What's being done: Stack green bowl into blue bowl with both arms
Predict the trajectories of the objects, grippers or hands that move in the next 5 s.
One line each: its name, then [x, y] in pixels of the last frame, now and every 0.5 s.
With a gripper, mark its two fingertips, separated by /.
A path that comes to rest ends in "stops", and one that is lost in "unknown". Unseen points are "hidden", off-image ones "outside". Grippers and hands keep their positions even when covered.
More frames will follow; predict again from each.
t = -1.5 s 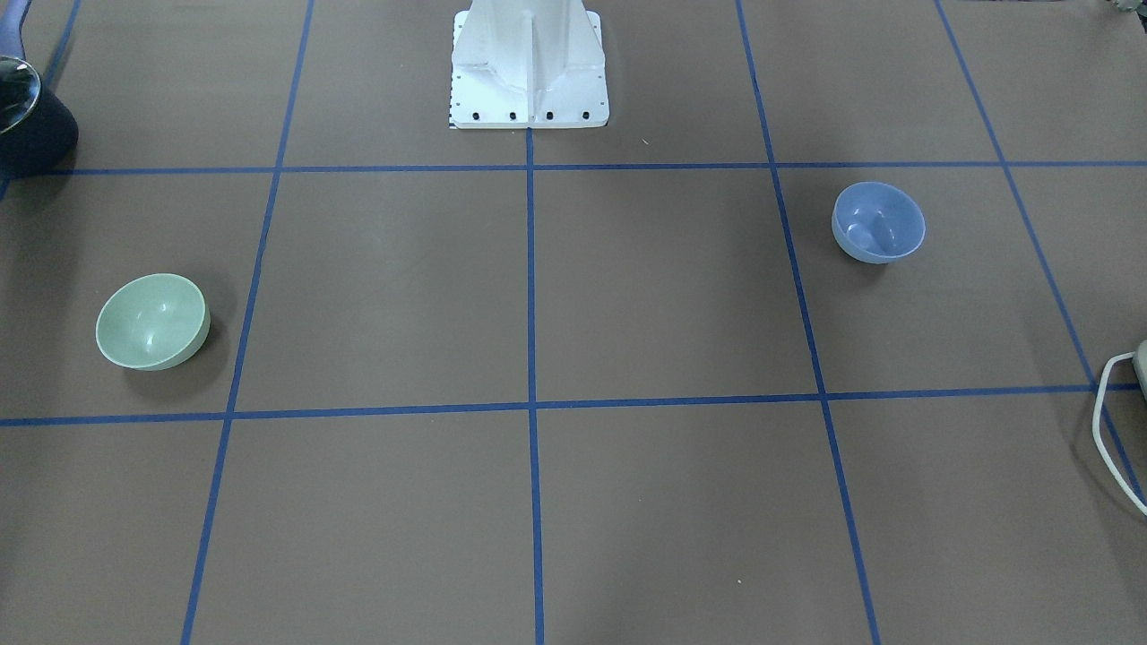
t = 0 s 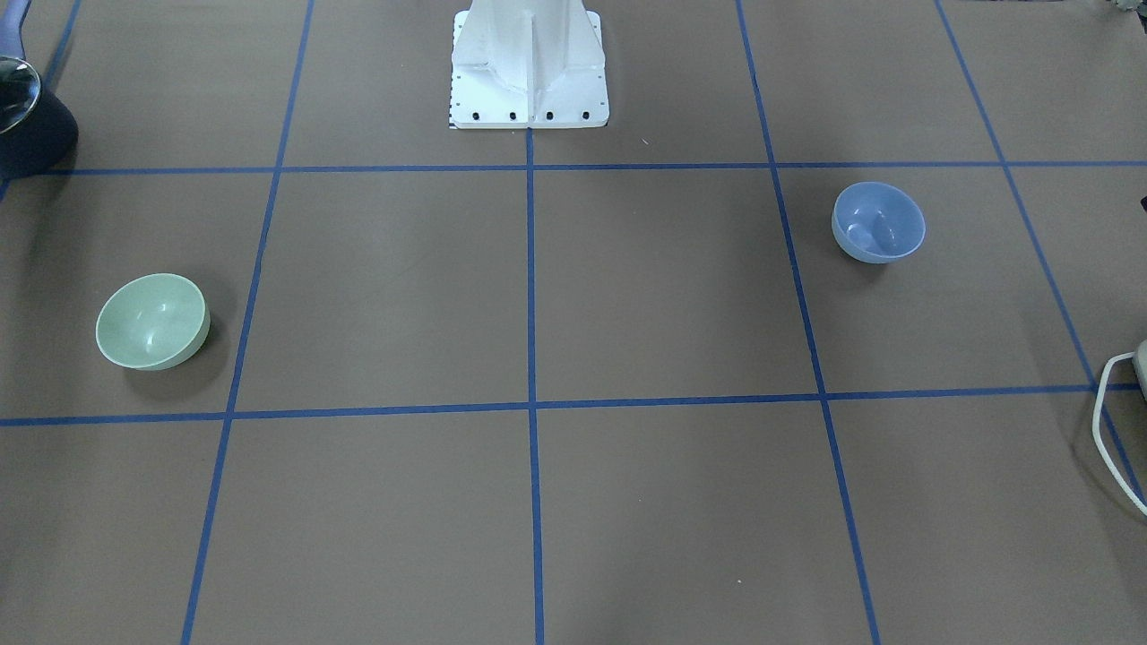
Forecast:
blue bowl: [878, 222] [878, 222] [878, 222] [878, 222] [878, 222] [878, 222] [875, 228] [872, 233] [817, 238] [727, 244] [643, 250]
robot's left gripper: outside/[1115, 218] [1096, 241]/[1034, 231] [1024, 241]/[966, 234] [980, 240]/[923, 233] [950, 237]/[895, 230] [944, 243]/[890, 235] [934, 246]/[891, 240] [911, 246]/[905, 245] [884, 243]/[882, 242] [802, 255]/[799, 255] [688, 253]/[685, 253]
robot's right gripper: outside outside outside outside [11, 336]/outside [14, 337]/outside [14, 336]/outside [15, 337]/outside [44, 336]/outside [78, 333]/[4, 353] [108, 330]/[38, 350]

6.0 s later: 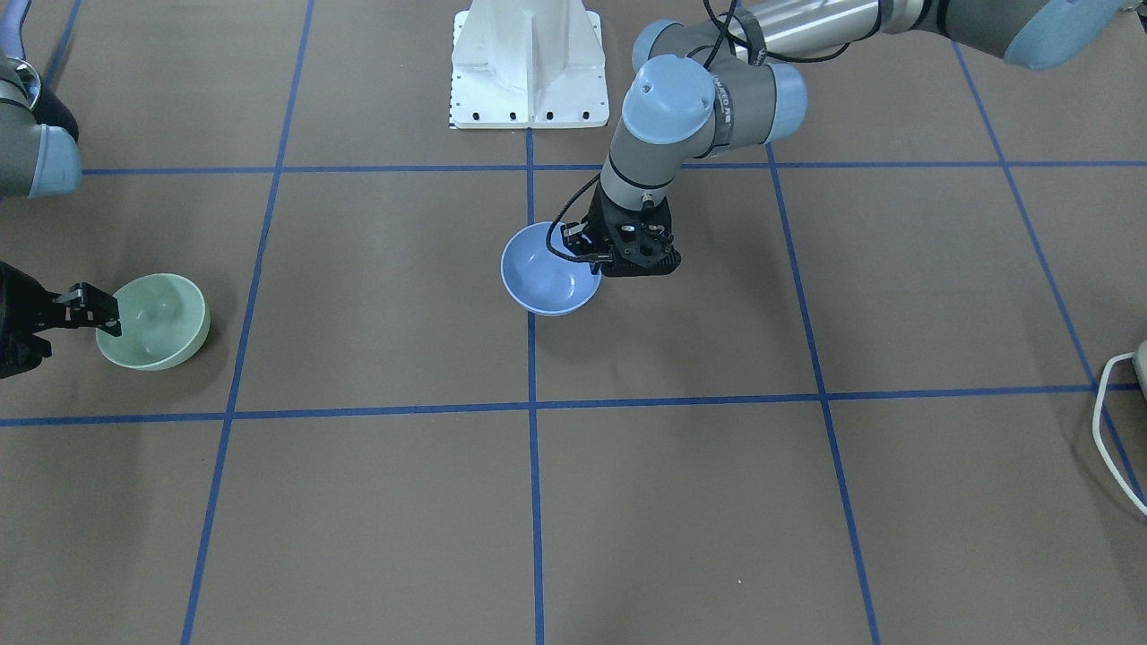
blue bowl: [550, 269] [544, 272] [537, 276] [533, 279] stops
green bowl: [152, 322] [153, 326] [154, 330] [165, 335] [185, 341] [208, 347] [258, 341] [379, 306] [452, 282] [492, 265] [527, 252]
robot's left gripper: [598, 268]/[595, 268] [588, 271]/[585, 271] [582, 276]/[579, 276] [576, 277]/[574, 277] [572, 280]/[569, 280] [583, 278]/[561, 278] [688, 264]/[627, 256] [884, 270]/[817, 255] [1046, 259]/[974, 239] [1104, 243]/[1030, 223] [1131, 233]/[1057, 214]
robot's right gripper: [121, 330]/[57, 349] [115, 336]/[84, 345] [107, 340]/[104, 341] [125, 349]/[122, 350] [143, 355]/[140, 356] [158, 361]/[155, 362] [229, 348]/[226, 349] [351, 313]/[348, 313] [432, 286]/[429, 287] [474, 264]/[472, 265] [489, 261]/[486, 261]

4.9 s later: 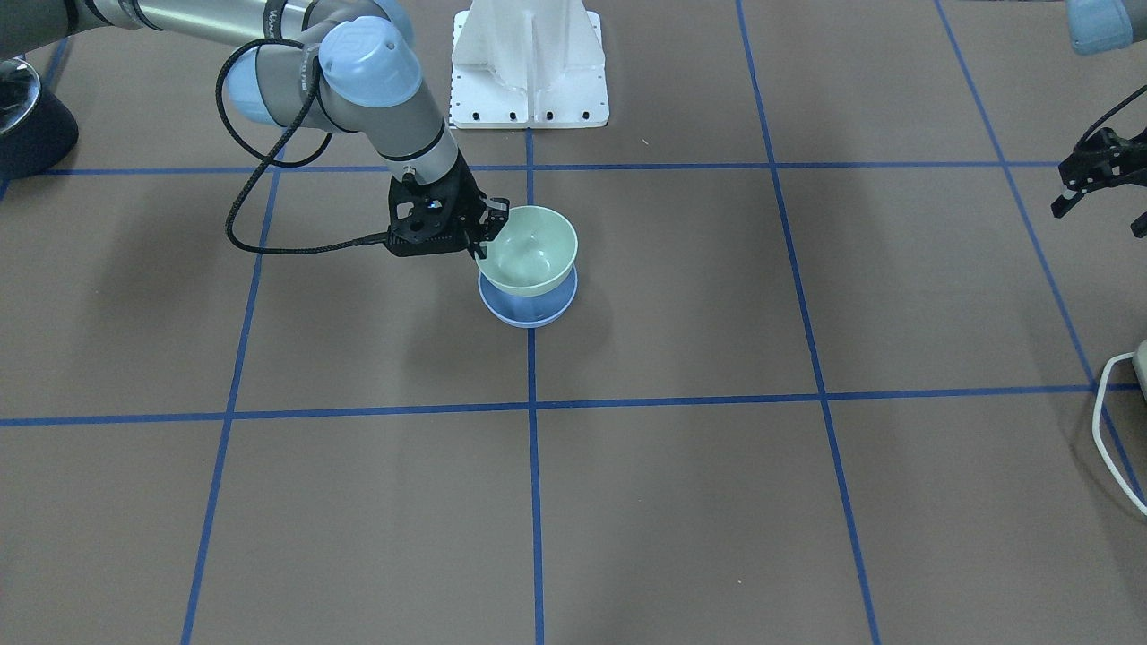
green bowl: [527, 251] [528, 259] [528, 267] [529, 276] stops
robot's left gripper: [1129, 234]/[1055, 215] [1140, 229]/[1066, 211] [1142, 228]/[1068, 210] [1145, 228]/[1071, 209] [1145, 228]/[1072, 209] [1145, 227]/[1072, 209] [1142, 226]/[1069, 207] outside/[1076, 207] outside/[1117, 204] stops
robot's right gripper: [488, 260]/[485, 260] [490, 271]/[487, 271] [485, 280]/[482, 280] [488, 284]/[486, 284] [489, 285]/[486, 285] [490, 283]/[488, 283] [498, 286]/[479, 287] [507, 294]/[444, 299] [370, 359]/[295, 367] [106, 387]/[25, 402] outside

